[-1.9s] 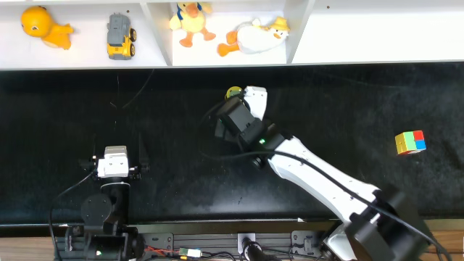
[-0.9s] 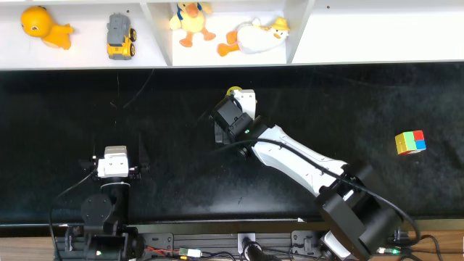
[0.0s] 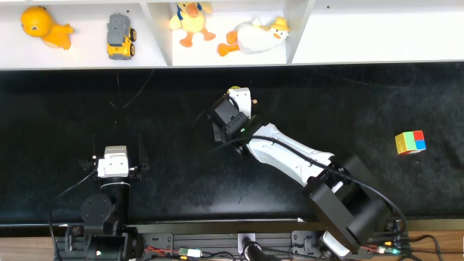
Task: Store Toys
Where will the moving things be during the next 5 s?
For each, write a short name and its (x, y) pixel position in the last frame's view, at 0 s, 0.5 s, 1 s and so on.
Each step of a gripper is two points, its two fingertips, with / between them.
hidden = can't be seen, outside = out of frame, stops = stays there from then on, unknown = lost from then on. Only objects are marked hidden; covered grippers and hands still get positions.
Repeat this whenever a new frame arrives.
yellow rattle drum: (236, 103) (236, 103) (235, 103) (256, 106) (278, 110) (306, 111) (351, 101) (349, 78) (346, 50) (341, 41) (338, 34)
robot's right gripper: (225, 124)/(256, 120) (226, 118)/(248, 115) (236, 117)/(239, 116) (239, 120)/(242, 119) (257, 124)/(261, 123) (305, 134)/(309, 135) (347, 118)/(352, 119) (344, 97)/(348, 98) (344, 70)/(348, 70) (343, 55)/(347, 54) (341, 50)/(345, 49)

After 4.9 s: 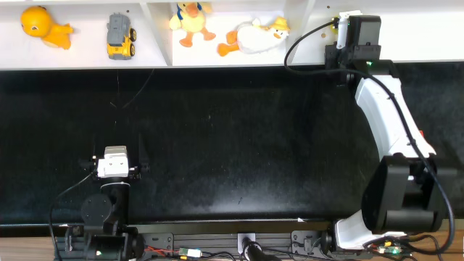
robot's right gripper: (341, 50)/(346, 50) (340, 47)/(344, 46) (335, 47)/(339, 46) (324, 51)/(348, 48) (324, 70)/(350, 68) (328, 99)/(360, 97) (329, 119)/(369, 116) (328, 116)/(368, 114) (355, 142)/(397, 141) (395, 169)/(436, 174) (402, 168)/(440, 164)

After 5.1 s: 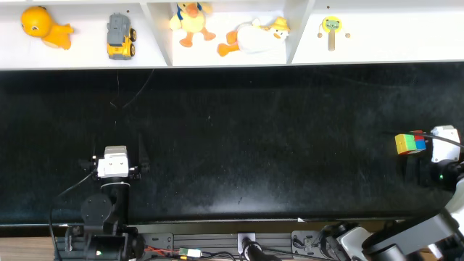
multicoloured puzzle cube: (410, 142) (410, 142) (410, 142) (410, 142) (410, 137) (411, 123) (416, 108) (420, 85) (415, 57) (405, 40) (398, 38)
robot's right gripper: (403, 166)/(440, 161) (405, 153)/(442, 149) (398, 151)/(433, 148) (395, 146)/(424, 143) (402, 145)/(418, 143) (398, 131)/(416, 129) (404, 109)/(423, 107) (424, 85)/(446, 85) (402, 57)/(422, 55) (394, 44)/(413, 43) (389, 40)/(413, 39)

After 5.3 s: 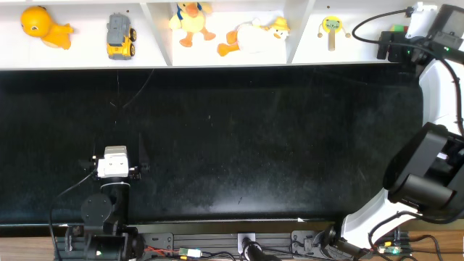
robot's right gripper: (383, 42)/(420, 40) (378, 48)/(419, 47) (366, 100)/(406, 101) (341, 110)/(379, 113) (334, 118)/(371, 126) (327, 143)/(364, 148) (336, 133)/(375, 142) (346, 131)/(386, 142) (329, 133)/(370, 134) (315, 135)/(355, 132) (313, 136)/(353, 132)

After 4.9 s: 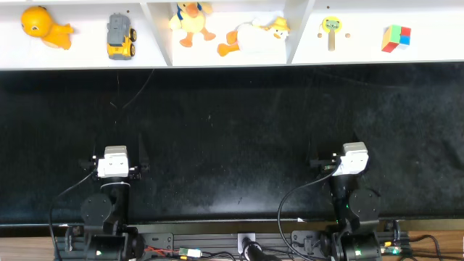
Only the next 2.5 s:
robot's right gripper: (313, 136)/(353, 132) (327, 134)/(347, 133) (319, 135)/(359, 132) (320, 135)/(361, 132) (312, 137)/(352, 131) (312, 137)/(352, 131)

